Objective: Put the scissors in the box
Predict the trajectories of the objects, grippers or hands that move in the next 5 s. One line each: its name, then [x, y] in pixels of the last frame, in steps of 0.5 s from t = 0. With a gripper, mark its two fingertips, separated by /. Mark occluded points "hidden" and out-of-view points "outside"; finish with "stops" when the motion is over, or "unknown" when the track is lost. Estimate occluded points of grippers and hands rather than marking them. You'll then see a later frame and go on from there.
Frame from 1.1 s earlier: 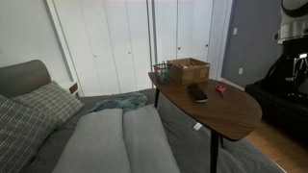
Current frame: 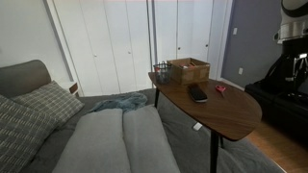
pink-handled scissors: [221, 90] [221, 90] [221, 90] [221, 90] [221, 90] [221, 90] [221, 90] [221, 90] [220, 91] [219, 78] [217, 62]
gripper: [300, 82]/[290, 87] [300, 82]/[290, 87] [295, 81]/[283, 86] [263, 76]/[247, 76] [252, 77]/[234, 76] [248, 79]/[229, 77] [240, 89]/[221, 87] [231, 92]/[218, 91] [223, 94]/[219, 93] [223, 88]/[221, 88] [222, 68]/[220, 67]

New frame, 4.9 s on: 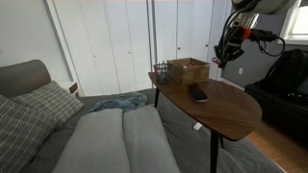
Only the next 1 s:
pink-handled scissors: [218, 63] [213, 56] [199, 53]
gripper: [222, 68]/[220, 68] [216, 60]/[214, 60] [201, 58]/[200, 57]

